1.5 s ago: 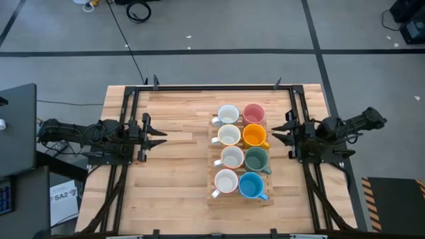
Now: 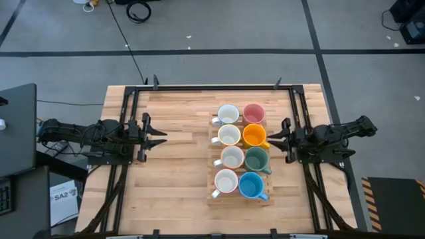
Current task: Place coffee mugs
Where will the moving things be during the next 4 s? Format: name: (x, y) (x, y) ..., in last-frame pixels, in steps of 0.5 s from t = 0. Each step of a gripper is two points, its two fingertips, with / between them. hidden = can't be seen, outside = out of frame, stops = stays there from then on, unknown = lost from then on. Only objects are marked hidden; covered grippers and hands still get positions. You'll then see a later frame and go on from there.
robot's left gripper: (168, 135)/(167, 140) (168, 135)/(167, 140) (165, 130)/(165, 136) (157, 131)/(157, 136) (164, 135)/(164, 140) (166, 133)/(166, 138) stops

